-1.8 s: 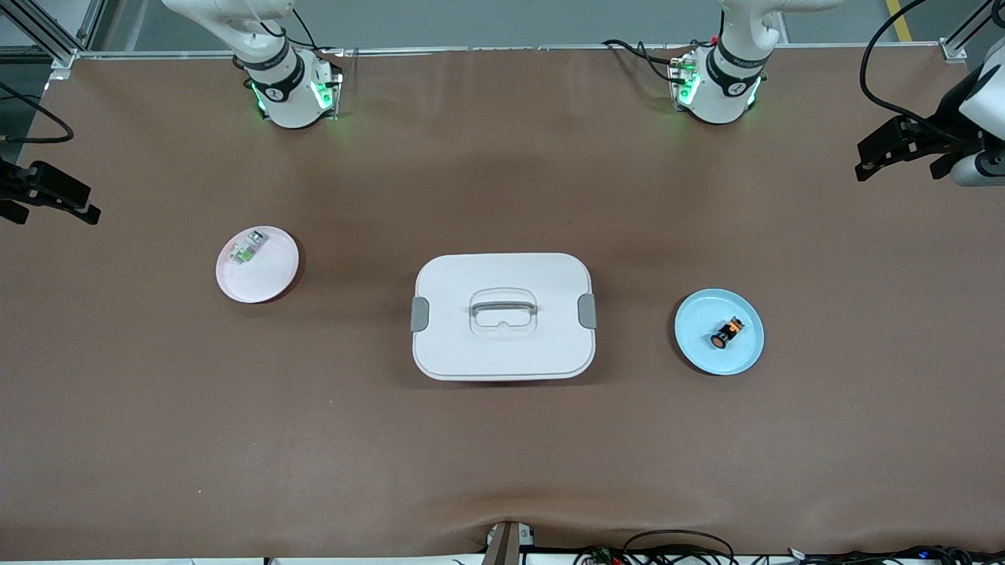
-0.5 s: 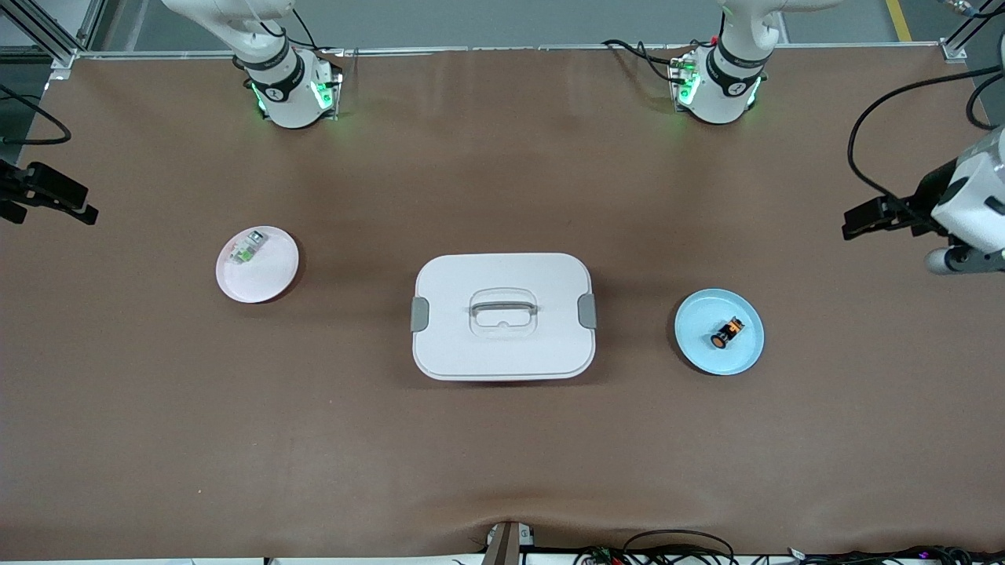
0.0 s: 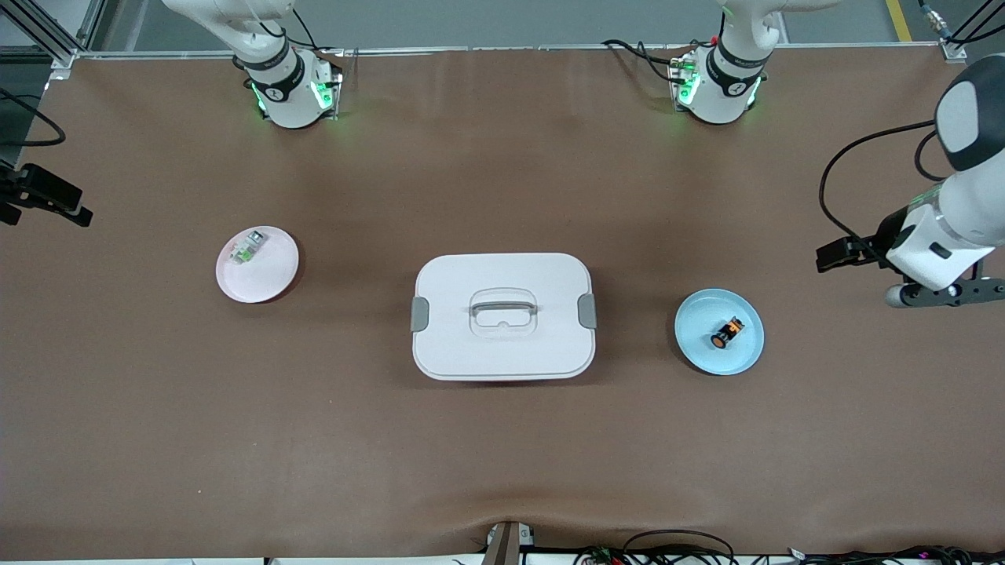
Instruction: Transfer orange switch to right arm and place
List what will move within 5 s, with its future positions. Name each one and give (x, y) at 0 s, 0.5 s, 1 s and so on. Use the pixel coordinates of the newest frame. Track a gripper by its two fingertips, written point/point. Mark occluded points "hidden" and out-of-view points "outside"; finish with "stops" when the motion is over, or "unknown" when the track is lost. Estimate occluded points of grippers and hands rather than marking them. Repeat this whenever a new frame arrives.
robot's left gripper: (822, 267)/(878, 263) (791, 283)/(841, 277) (769, 288)/(816, 281) (747, 300)/(791, 294) (728, 327)/(766, 314) (726, 338)/(759, 319) (716, 343)/(747, 325) (713, 342)/(743, 324) (711, 346)/(735, 332) (703, 355)/(727, 337) (672, 345)/(696, 320)

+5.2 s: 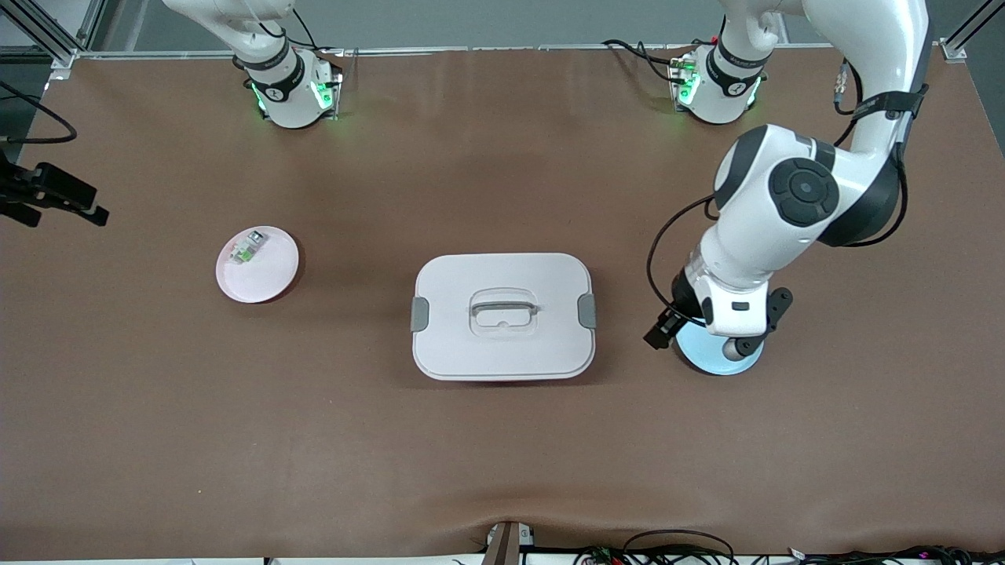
orange and black switch: hidden hidden hidden hidden (507, 242) (498, 243) (491, 244) (487, 247) stops
robot's left gripper: (652, 341)/(675, 314) (615, 329)/(636, 300) (565, 315)/(582, 283) (524, 290)/(536, 255) (503, 277)/(508, 240) (491, 272)/(495, 235) (488, 280)/(490, 243) stops
robot's right gripper: (42, 219)/(105, 218) (129, 228)/(173, 230) (254, 249)/(291, 251) (379, 251)/(411, 248) (427, 259)/(457, 254) (461, 253)/(489, 245) (469, 254)/(499, 241) (471, 267)/(502, 255) (479, 268)/(504, 258) (489, 266)/(503, 261) (489, 266)/(503, 261)

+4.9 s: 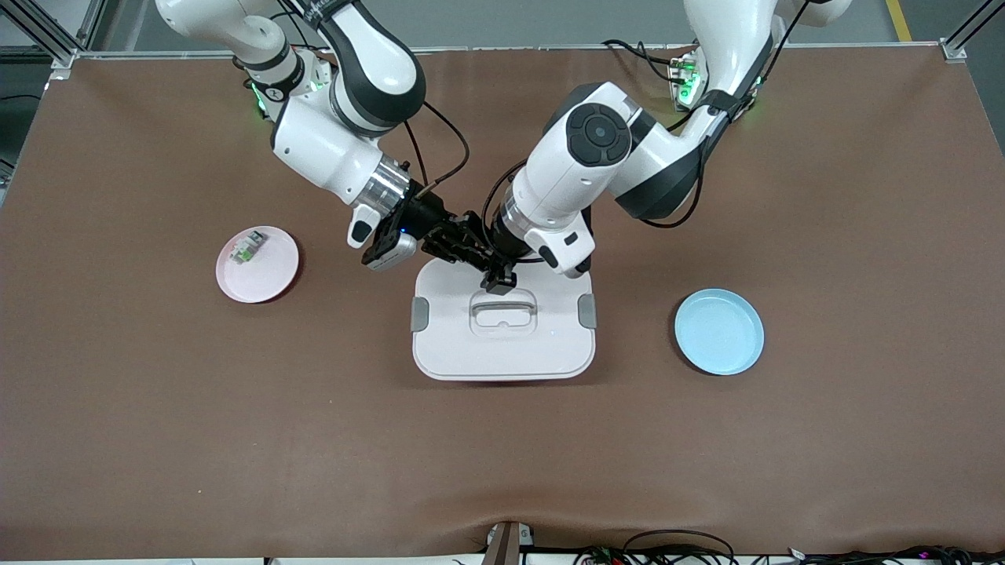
orange and black switch: (485, 250) (481, 250) (479, 251) (461, 273) (412, 264) (361, 252) (328, 251) (310, 252) (295, 253) (280, 258) (264, 264)
robot's left gripper: (486, 284)/(489, 247) (482, 285)/(486, 239) (484, 288)/(490, 239) (532, 321)/(545, 274) (608, 321)/(639, 280) (701, 312)/(747, 282) (750, 315)/(804, 297) (765, 308)/(825, 293) (787, 295)/(850, 286) stops
robot's right gripper: (489, 266)/(503, 261) (491, 266)/(505, 260) (493, 265)/(508, 259) (453, 270)/(470, 260) (382, 261)/(401, 249) (336, 252)/(353, 237) (308, 256)/(322, 238) (294, 258)/(306, 240) (290, 258)/(301, 241) (260, 265)/(269, 248) (245, 267)/(253, 251)

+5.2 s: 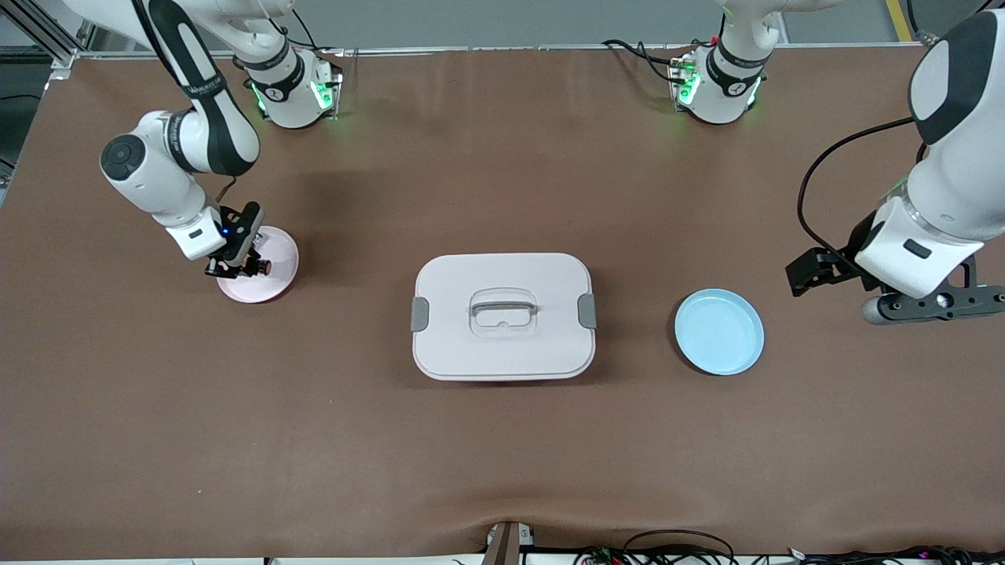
robot's left gripper: (797, 290)/(862, 285) (810, 287)/(876, 283) (832, 284)/(899, 280) (847, 278)/(915, 273) (854, 278)/(922, 273) (865, 279)/(933, 273) (874, 280)/(942, 272) (874, 280)/(941, 272) (865, 251)/(932, 244) (862, 225)/(929, 221) (861, 219)/(929, 216)
robot's right gripper: (247, 272)/(255, 256) (250, 276)/(258, 260) (255, 276)/(262, 260) (257, 276)/(264, 260) (249, 285)/(265, 250) (247, 279)/(262, 243) (237, 272)/(254, 234) (215, 245)/(239, 206) (183, 218)/(222, 188) (177, 207)/(227, 192) (155, 195)/(209, 195)

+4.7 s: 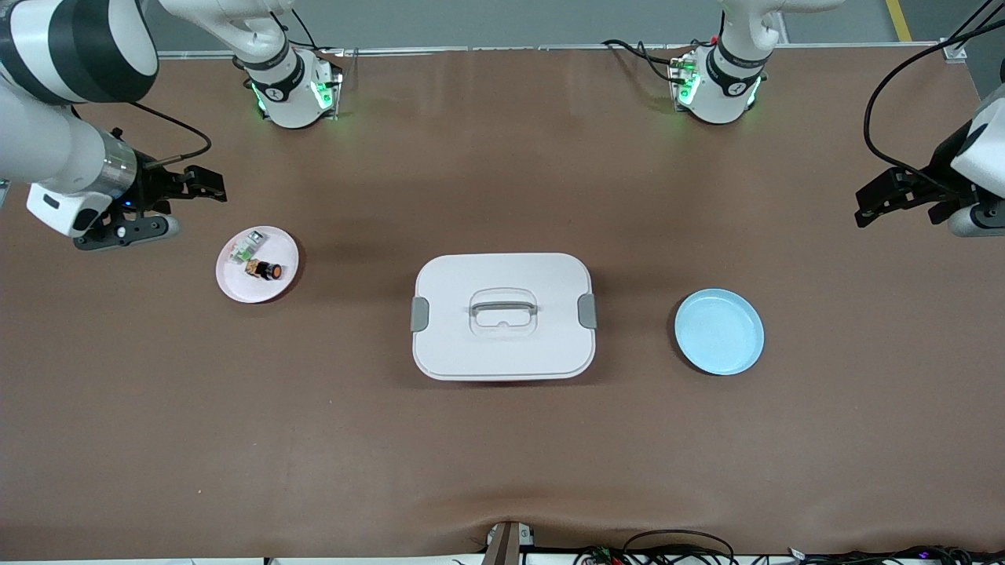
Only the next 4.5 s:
robot's left gripper: (861, 222)/(928, 219) (862, 219)/(930, 216) (861, 217)/(929, 215) (853, 217)/(921, 215) (849, 216)/(917, 215) (836, 212)/(904, 212) (836, 210)/(903, 210) (831, 207)/(898, 208) stops
robot's right gripper: (172, 205)/(223, 195) (137, 194)/(194, 196) (84, 188)/(144, 193) (68, 186)/(129, 192) (47, 182)/(110, 189) (49, 179)/(112, 185) (45, 181)/(111, 182) (39, 183)/(106, 181) stops

